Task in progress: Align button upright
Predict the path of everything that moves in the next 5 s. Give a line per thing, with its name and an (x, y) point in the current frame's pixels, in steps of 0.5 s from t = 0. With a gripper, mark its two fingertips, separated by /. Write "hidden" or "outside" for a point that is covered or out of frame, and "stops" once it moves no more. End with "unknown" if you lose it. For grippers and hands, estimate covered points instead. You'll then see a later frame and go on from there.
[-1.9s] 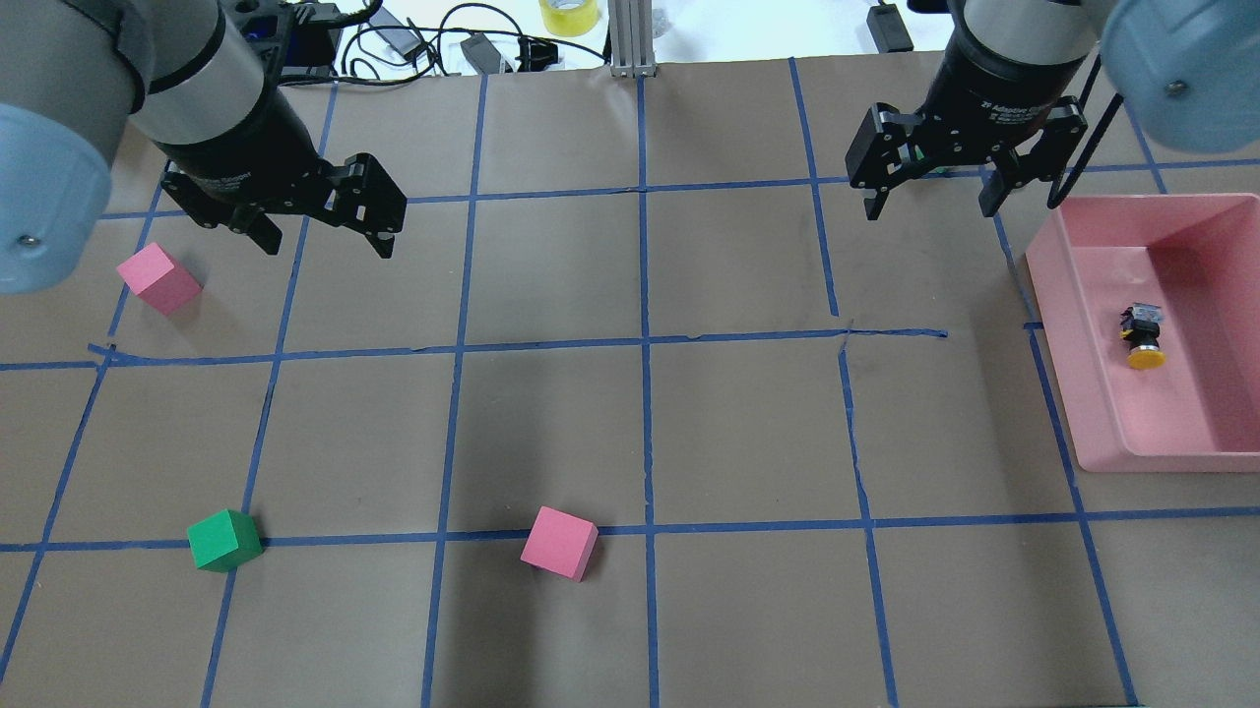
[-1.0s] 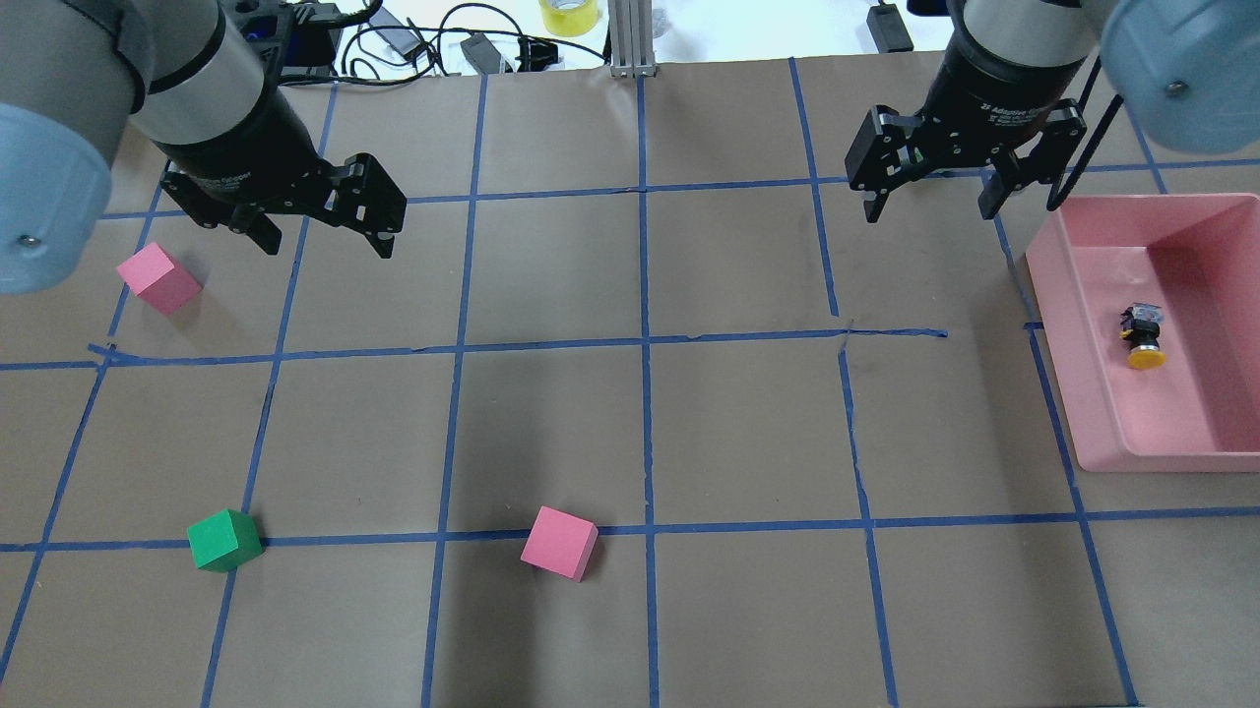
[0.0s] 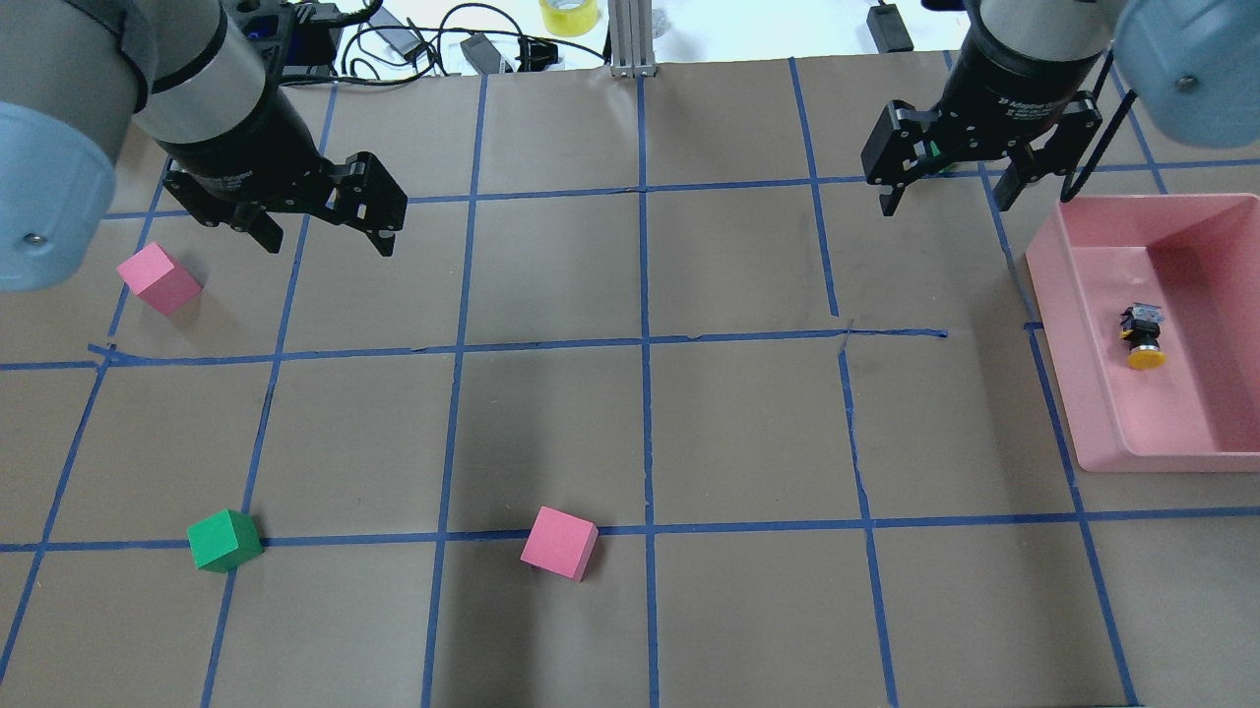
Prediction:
robot's right gripper: (889, 208)/(994, 204) (998, 194)/(1101, 197) (1101, 199)/(1205, 202) (1143, 226)/(1243, 229) (1159, 269)/(1252, 277) (1138, 300)/(1225, 310) (1119, 316)/(1202, 323) (1112, 318)/(1192, 322) (1112, 325)/(1190, 329) (1110, 334)/(1178, 338) (1125, 338)/(1161, 339)

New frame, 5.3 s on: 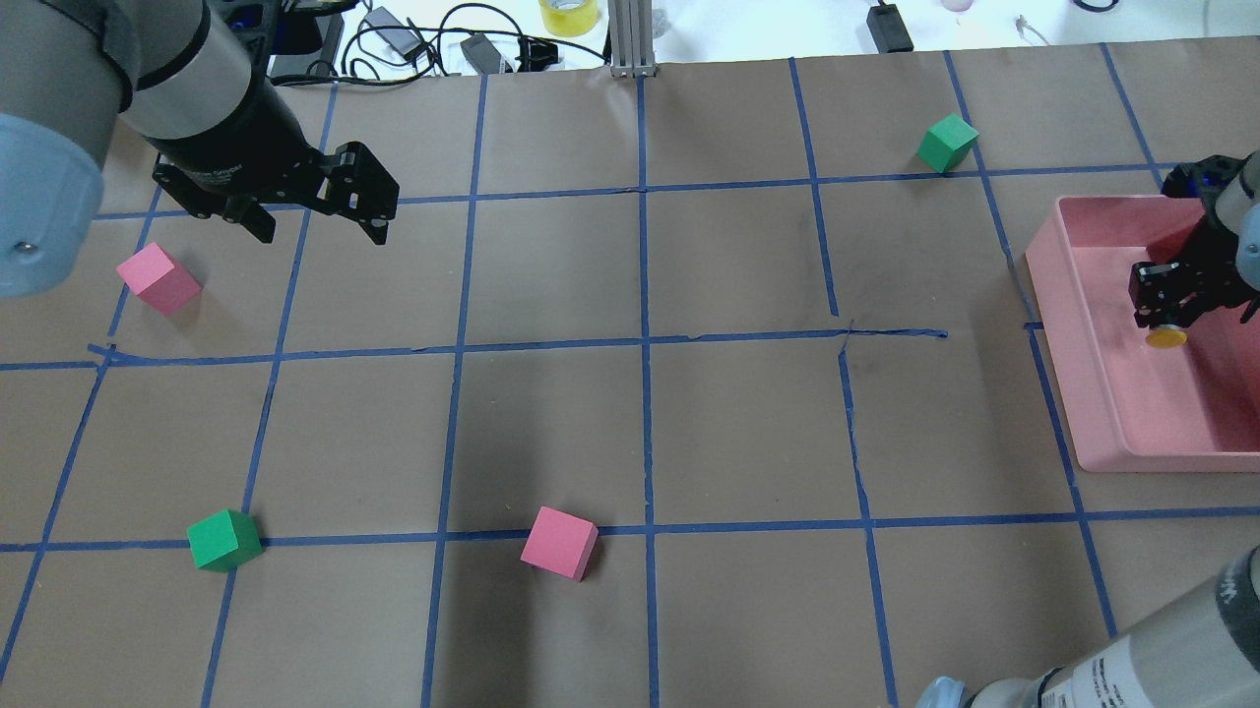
yellow-capped black push button: (1163, 315) (1190, 267) (1102, 228) (907, 212) (727, 238) (651, 267) (632, 287) stops
robot's left gripper: (275, 234)/(379, 234) (275, 234)/(379, 235) (275, 234)/(379, 235) (275, 235)/(379, 235) (275, 235)/(379, 236) (274, 236)/(378, 236) (274, 236)/(377, 236) (277, 236)/(380, 236) (280, 231)/(382, 231) (317, 248)/(414, 248) (421, 280)/(507, 274)
robot's right gripper: (1142, 321)/(1180, 321) (1171, 275)/(1211, 274) (1107, 230)/(1149, 225) (884, 218)/(923, 216) (695, 240)/(729, 241) (627, 276)/(659, 273) (617, 291)/(648, 287) (602, 292)/(648, 287) (618, 286)/(680, 270) (735, 237)/(806, 212) (863, 226)/(947, 200)

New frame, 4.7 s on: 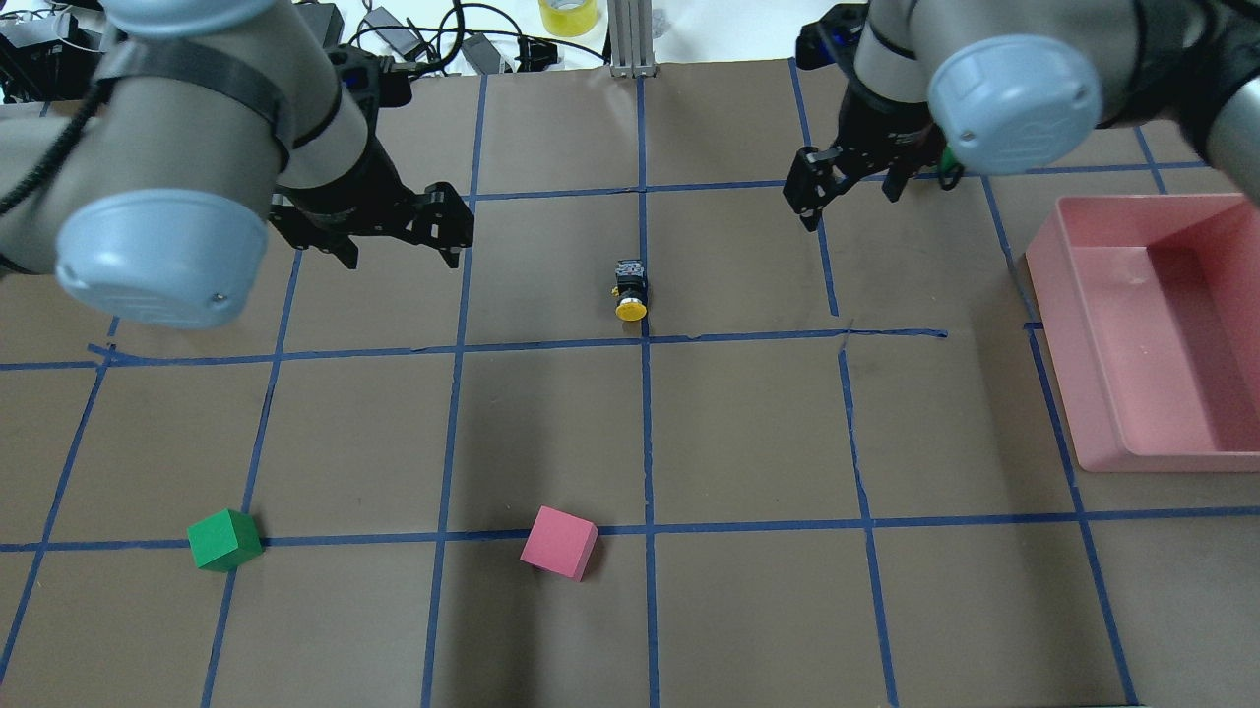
robot's left gripper: (357, 260)/(450, 258) (453, 289)/(537, 281) (518, 296)/(594, 283) (563, 300)/(634, 289) (584, 313)/(650, 306) (598, 316)/(662, 312) (613, 308)/(656, 307) (621, 300)/(650, 299) (597, 259)/(627, 258) (598, 286)/(629, 277) (637, 334)/(662, 311)
robot's right gripper: (807, 225)/(882, 199) (875, 214)/(964, 188) (870, 208)/(963, 182) (846, 217)/(940, 193) (846, 221)/(940, 197) (854, 224)/(948, 198) (875, 234)/(969, 204) stops

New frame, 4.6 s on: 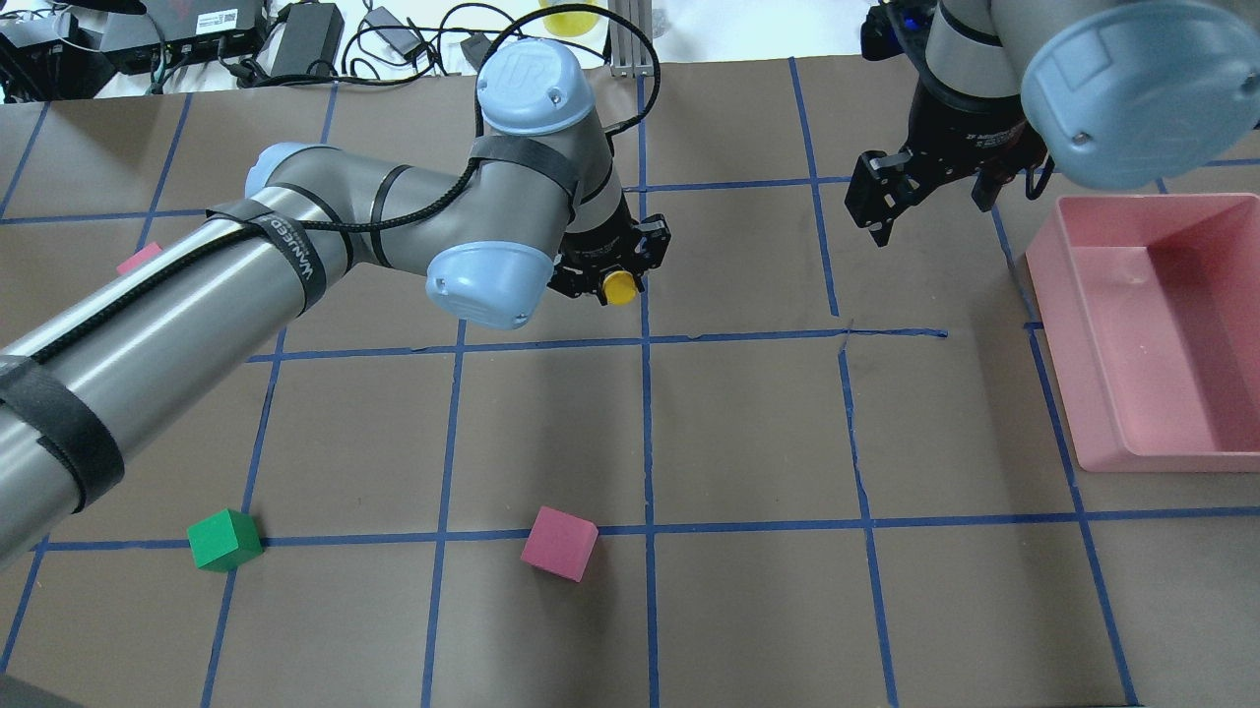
yellow-capped black push button: (616, 277) (629, 288) (642, 299) (647, 312) (646, 325) stops
robot's left gripper: (603, 295)/(634, 283) (640, 332)/(663, 309) (635, 315)/(653, 288) (646, 322)/(664, 295) (645, 337)/(663, 312) (634, 347)/(667, 300) (554, 287)/(603, 230) (413, 251)/(491, 221) (314, 225)/(414, 216) (299, 227)/(405, 220) (287, 214)/(395, 207)
robot's right gripper: (880, 238)/(974, 207) (880, 239)/(975, 208) (880, 240)/(975, 209) (881, 240)/(975, 209) (880, 240)/(975, 209) (880, 239)/(975, 209) (871, 235)/(965, 206) (849, 232)/(944, 212) (850, 224)/(947, 206) (836, 226)/(932, 210) (836, 225)/(933, 210)

